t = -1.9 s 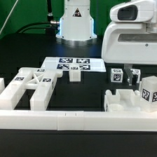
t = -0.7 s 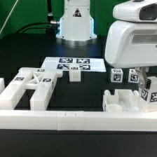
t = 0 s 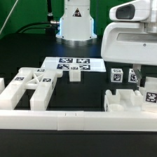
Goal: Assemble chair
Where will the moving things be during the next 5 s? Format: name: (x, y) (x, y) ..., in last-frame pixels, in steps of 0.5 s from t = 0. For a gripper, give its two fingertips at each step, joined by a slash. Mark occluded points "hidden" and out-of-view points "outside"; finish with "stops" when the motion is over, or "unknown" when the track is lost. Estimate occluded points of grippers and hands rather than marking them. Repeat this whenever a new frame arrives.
gripper: (145, 86)/outside (144, 85)/outside (147, 84)/(156, 88) (142, 82)/outside (139, 84)/outside (139, 87)/outside (141, 88)/outside (147, 88)/outside (145, 86)/outside (145, 85)/outside (149, 83)/(156, 88)

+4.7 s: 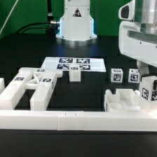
white chair seat: (129, 102) (129, 102) (129, 102) (129, 102) (129, 102) (129, 102) (124, 101) (117, 101) stops
white threaded chair leg: (149, 94) (150, 94) (150, 94) (150, 94) (150, 94) (150, 94) (142, 94) (134, 94) stops
gripper: (148, 84)/outside (146, 82)/outside (140, 82)/outside (140, 84)/outside (137, 86)/outside (142, 87)/outside (140, 86)/(155, 88) (126, 84)/(140, 88) (109, 69)/(143, 73) (99, 63)/(132, 66) (72, 58)/(102, 59)

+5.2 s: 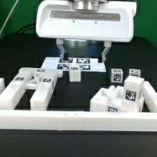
white threaded chair leg: (75, 72) (75, 72) (75, 72) (75, 72) (75, 72) (75, 72) hidden hidden hidden hidden (86, 68)
gripper: (68, 60)/(98, 62) (61, 63)/(90, 64) (64, 65)/(91, 65) (63, 65)/(89, 65) (63, 68)/(88, 67) (62, 72)/(86, 71) (62, 68)/(86, 68) (62, 74)/(86, 73) (65, 75)/(83, 75) (74, 74)/(74, 74) (77, 63)/(77, 63)

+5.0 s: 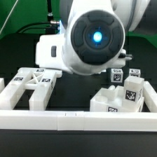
gripper: (77, 63)/(77, 63) (75, 58)/(75, 58) (74, 57)/(79, 58) (68, 52)/(89, 57) (64, 50)/(88, 57) (61, 42)/(80, 54) (60, 43)/(76, 57) (61, 43)/(76, 57) (70, 40)/(77, 56) (71, 40)/(76, 56) (74, 40)/(75, 54)

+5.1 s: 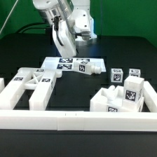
gripper: (74, 40)/(75, 54) (73, 41)/(69, 55) (68, 41)/(64, 55) (67, 42)/(62, 56) (67, 43)/(62, 57) (67, 43)/(62, 57) (65, 46)/(58, 58) (67, 47)/(60, 58) (72, 48)/(66, 60) (70, 47)/(64, 60) (69, 48)/(62, 61)

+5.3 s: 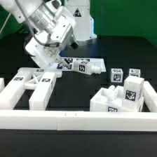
white threaded chair leg: (86, 68) (86, 68) (86, 68) (86, 68) (86, 68) (86, 68) (86, 68) (86, 66) (72, 54) (71, 53) (75, 55)
white chair backrest: (29, 88) (29, 88) (29, 88) (29, 88) (29, 88) (26, 88) (26, 88) (26, 88) stops
gripper: (75, 49)/(67, 64) (74, 53)/(64, 65) (82, 54)/(73, 66) (82, 55)/(73, 66) (82, 55)/(74, 68) (87, 61)/(80, 74) (88, 60)/(81, 73) (87, 64)/(83, 71) (75, 55)/(72, 61) (70, 54)/(67, 59) (67, 53)/(68, 59)

